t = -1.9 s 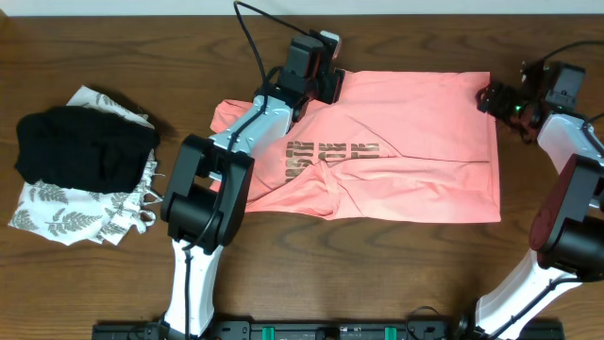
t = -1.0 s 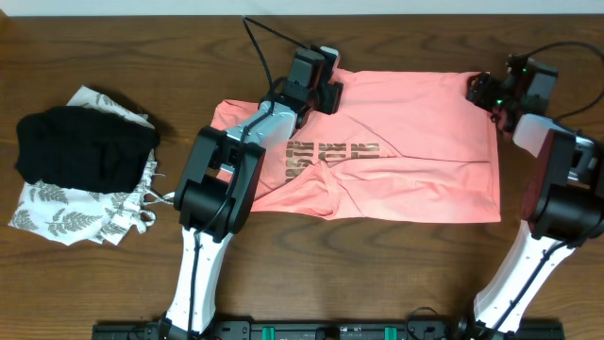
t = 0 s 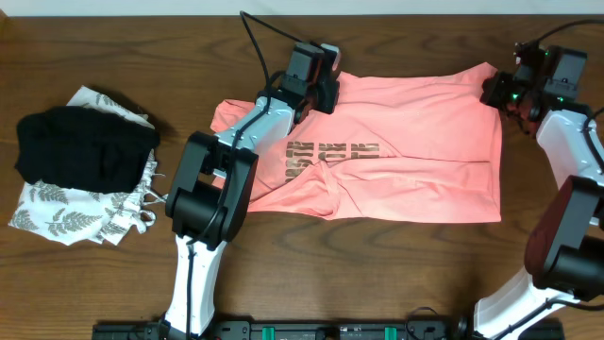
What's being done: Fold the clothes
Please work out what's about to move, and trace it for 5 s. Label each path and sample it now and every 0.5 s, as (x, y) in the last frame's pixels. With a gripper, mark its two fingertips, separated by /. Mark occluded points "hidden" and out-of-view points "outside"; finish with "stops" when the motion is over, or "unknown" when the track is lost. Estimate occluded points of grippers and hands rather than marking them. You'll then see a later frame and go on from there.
pink T-shirt: (368, 150) (368, 151) (368, 151) (368, 152) (367, 153) (366, 154) (366, 154) (366, 154) (365, 155) (361, 161) (354, 170)
robot's left gripper: (330, 86)/(331, 86) (325, 73)/(347, 81) (328, 74)/(351, 82) (335, 85)/(342, 88) (335, 69)/(336, 69) (329, 72)/(350, 82) (331, 84)/(350, 95) (339, 93)/(340, 94) (332, 96)/(333, 96) (314, 120)/(314, 120) (306, 157)/(310, 159)
robot's right gripper: (486, 83)/(486, 83) (484, 89)/(484, 89) (486, 88)/(486, 88) (486, 89)/(486, 89) (482, 106)/(482, 106) (481, 108)/(481, 108) (481, 108)/(481, 108) (481, 108)/(481, 108) (480, 112)/(480, 112) (471, 121)/(471, 121) (468, 157)/(468, 157)

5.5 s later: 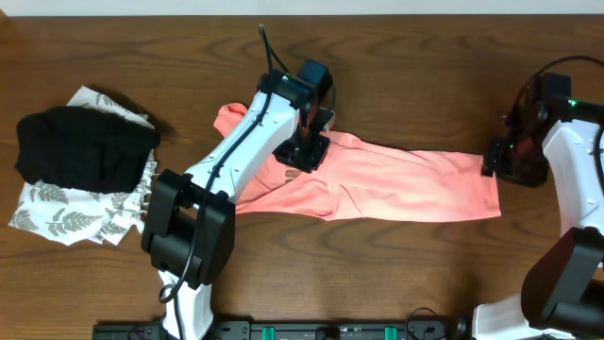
pink T-shirt: (347, 176) (347, 176) (344, 176) (342, 176) (362, 176) (416, 173) (405, 173) (370, 177) (356, 183) stops
robot's left gripper: (302, 166)/(312, 170) (300, 159)/(322, 167) (289, 143)/(309, 149) (237, 105)/(266, 110) (238, 100)/(267, 106) (238, 98)/(268, 104) (232, 96)/(262, 102) (192, 90)/(225, 93) (192, 90)/(225, 93) (194, 95)/(227, 98) (283, 135)/(307, 140)
robot's right gripper: (483, 172)/(509, 180) (485, 165)/(529, 185) (464, 172)/(496, 188) (464, 180)/(471, 183) (489, 188)/(489, 188) (569, 141)/(569, 141) (452, 105)/(452, 105) (356, 125)/(356, 125) (311, 158)/(320, 154) (335, 144)/(361, 135) (396, 129)/(432, 130)

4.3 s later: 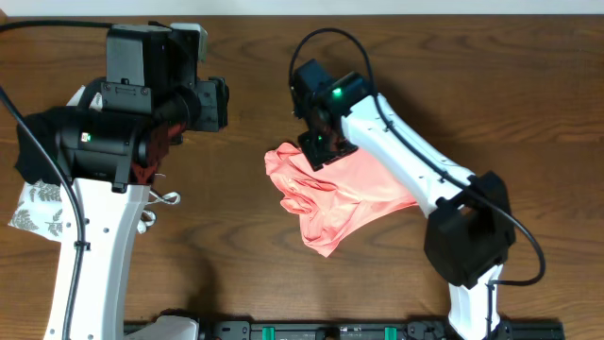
pink T-shirt: (352, 184) (352, 184) (352, 184) (352, 184) (353, 184) (354, 184) (355, 184) (359, 183) (342, 188) (339, 190) (336, 192)
robot's left gripper: (192, 91)/(225, 94) (239, 110)/(267, 114) (315, 174)/(327, 177) (311, 183)/(320, 187) (290, 226)/(294, 227) (309, 185)/(317, 188) (299, 152)/(313, 158) (298, 147)/(315, 154) stops
robot's right gripper: (313, 162)/(333, 153) (389, 124)/(426, 123) (391, 155)/(422, 158) (392, 161)/(419, 165) (393, 161)/(419, 165) (390, 154)/(411, 152) (396, 160)/(415, 160) (420, 153)/(440, 157) (387, 164)/(402, 164) (393, 167)/(408, 170) (382, 178)/(388, 178)

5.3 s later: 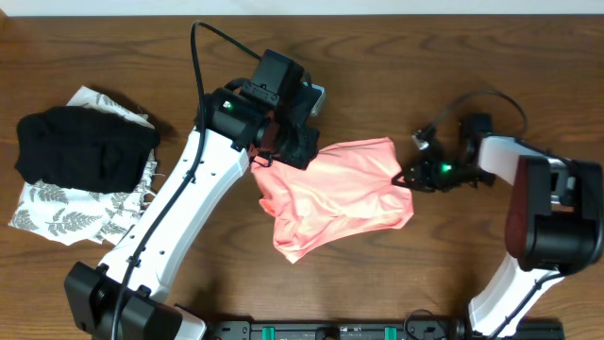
pink T-shirt: (332, 194) (415, 171) (426, 159) (401, 159) (392, 160) stops
robot's left gripper: (298, 146)/(315, 154) (299, 145)/(316, 152) (297, 144)/(314, 151) (296, 144)/(314, 151) (296, 144)/(314, 151) (343, 118)/(347, 120) (362, 146)/(363, 146) (349, 146)/(351, 147) (363, 109)/(369, 112) (344, 126)/(353, 130) (307, 104)/(326, 107)
robot's right gripper: (396, 181)/(396, 181) (474, 149)/(474, 149) (460, 122)/(460, 122) (388, 143)/(388, 143) (362, 161)/(380, 154) (410, 144)/(410, 144) (387, 186)/(387, 186) (398, 204)/(398, 204) (403, 169)/(403, 169) (408, 186)/(408, 186) (405, 176)/(413, 176)

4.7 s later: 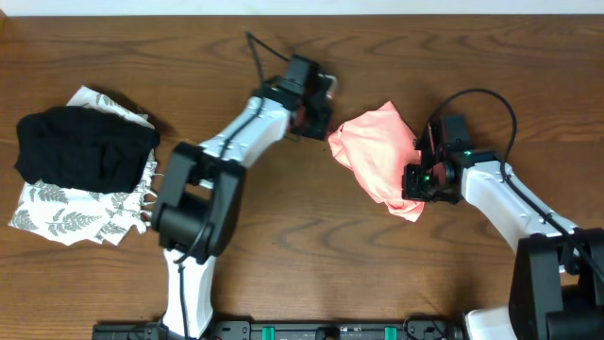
pink T-shirt: (387, 160) (387, 160) (387, 160) (385, 162) (382, 165) (374, 170) (376, 169) stops
robot's left gripper: (319, 123)/(333, 126) (304, 105)/(326, 110) (340, 109)/(355, 120) (361, 122)/(363, 124) (339, 165)/(340, 166) (342, 200)/(344, 201) (334, 131)/(353, 143) (335, 144)/(337, 145) (330, 185)/(331, 186) (332, 151)/(352, 166) (332, 134)/(354, 148)
robot's right gripper: (407, 189)/(407, 189) (413, 159)/(441, 161) (431, 187)/(431, 187) (423, 202)/(423, 202) (429, 205)/(429, 205) (422, 152)/(422, 152) (404, 156)/(413, 161) (395, 197)/(395, 197) (416, 160)/(416, 160) (410, 145)/(415, 146) (415, 155)/(443, 165)

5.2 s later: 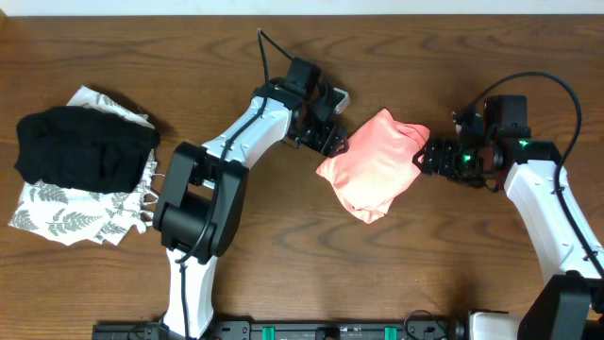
pink T-shirt: (376, 164) (387, 171) (400, 175) (402, 175) (403, 177) (407, 182) (399, 169) (370, 132) (342, 95) (240, 66) (91, 42)
robot's left gripper: (326, 136)/(348, 149) (351, 164)/(369, 175) (369, 173)/(386, 183) (367, 169)/(386, 180) (377, 162)/(399, 171) (390, 173)/(403, 174) (401, 181)/(405, 181) (394, 173)/(396, 173) (353, 101)/(354, 101) (197, 20)/(198, 20) (79, 47)/(80, 46)
robot's right gripper: (414, 160)/(444, 170) (419, 177)/(453, 188) (440, 182)/(450, 185) (441, 190)/(441, 190) (437, 187)/(437, 187) (437, 187)/(437, 187) (434, 187)/(434, 187) (433, 183)/(456, 192) (445, 173)/(482, 196) stops

